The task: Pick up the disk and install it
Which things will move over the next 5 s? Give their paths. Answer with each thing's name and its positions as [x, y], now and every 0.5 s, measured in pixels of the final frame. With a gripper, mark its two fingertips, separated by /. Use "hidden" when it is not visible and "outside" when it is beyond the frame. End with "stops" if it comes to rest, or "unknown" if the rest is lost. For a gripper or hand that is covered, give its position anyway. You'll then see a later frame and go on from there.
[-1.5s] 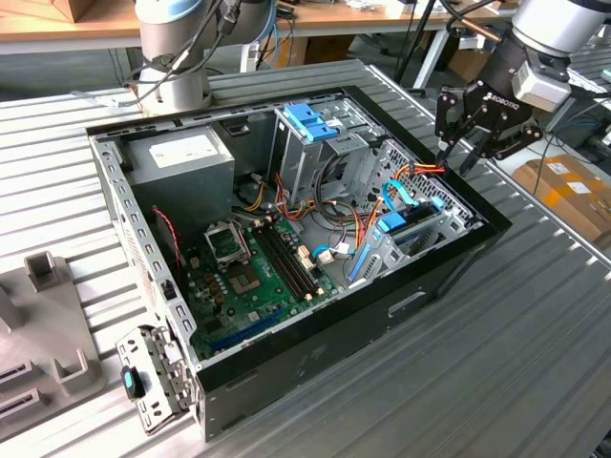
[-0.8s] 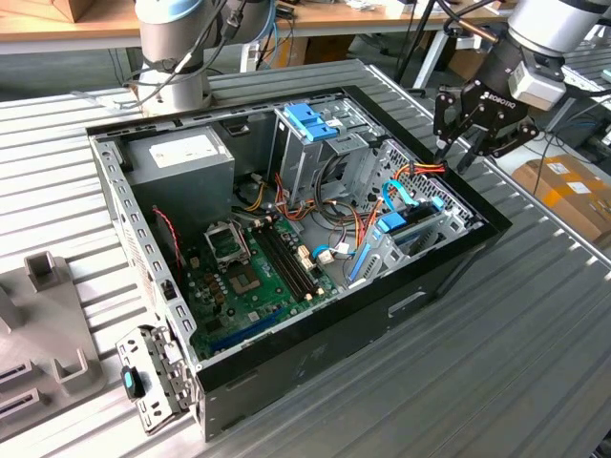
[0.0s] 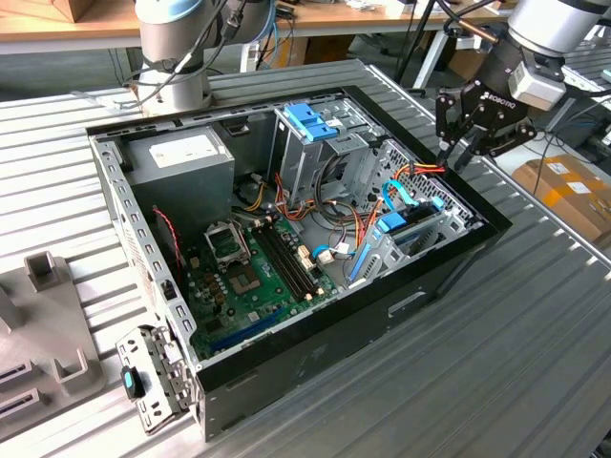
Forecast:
gripper: [443, 161]/[460, 167] [442, 163]/[458, 169] [445, 165]/[455, 168] [445, 165]/[455, 168] [445, 163]/[456, 167] [445, 163]/[456, 167] [448, 164]/[453, 166] [449, 164]/[453, 165] [450, 161]/[455, 163] [449, 161]/[453, 163] [443, 163]/[447, 165]

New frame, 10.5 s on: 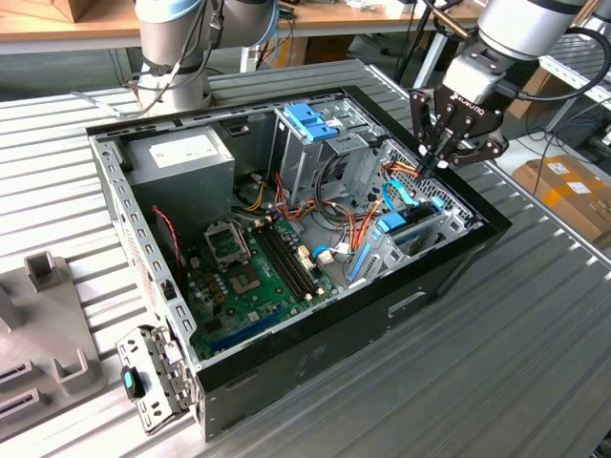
black SATA power connector with coloured wires: [420, 177] [420, 177] [420, 177] [420, 177] [419, 177] [420, 179] [421, 180] [423, 182] [425, 184] [426, 186] [428, 187]
gripper: [426, 170]/[430, 173] [426, 170]/[430, 173] [426, 170]/[430, 173] [426, 170]/[430, 173] [426, 171]/[430, 174] [426, 171]/[430, 174] [429, 173]/[432, 177] [435, 179]/[438, 182] stops

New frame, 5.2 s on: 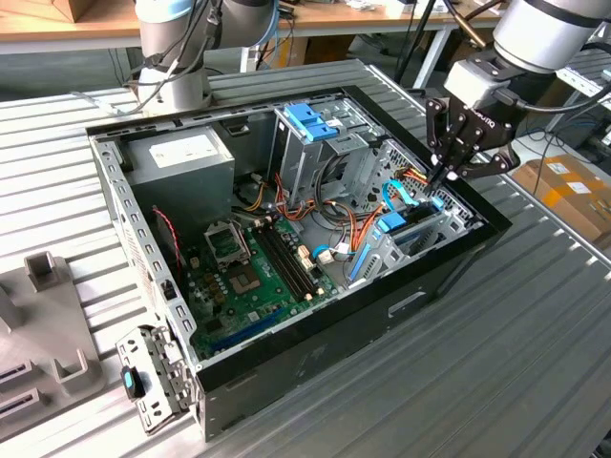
black SATA power connector with coloured wires: [429, 188] [426, 192] [423, 196] [422, 198] stops
gripper: [437, 181]/[441, 185] [432, 186]/[436, 189] [430, 189]/[434, 193] [429, 192]/[432, 195] [428, 193]/[431, 196] stops

